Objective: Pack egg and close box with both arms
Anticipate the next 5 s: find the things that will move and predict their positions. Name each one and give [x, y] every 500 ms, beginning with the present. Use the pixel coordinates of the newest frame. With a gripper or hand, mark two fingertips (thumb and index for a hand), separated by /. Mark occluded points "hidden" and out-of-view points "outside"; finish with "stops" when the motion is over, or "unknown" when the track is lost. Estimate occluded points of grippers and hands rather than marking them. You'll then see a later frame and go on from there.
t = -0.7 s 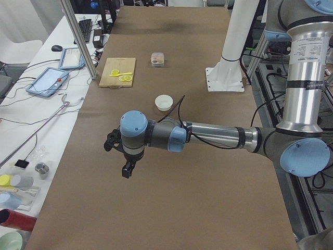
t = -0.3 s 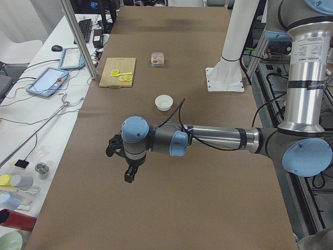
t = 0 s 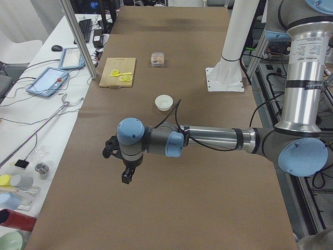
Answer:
human hand: outside outside outside outside [310, 236]/[314, 241] [307, 225]/[309, 231] [302, 210]/[302, 216] [299, 197]/[296, 203] outside outside outside
robot's left gripper: [129, 180]/[138, 162] [115, 182]/[123, 164] [113, 183]/[121, 164] [114, 184]/[122, 165] stops
robot's right gripper: [155, 5]/[155, 1] [155, 5]/[155, 1] [159, 6]/[159, 2] [162, 5]/[162, 1] [162, 7]/[163, 2] [161, 9]/[162, 5] stops

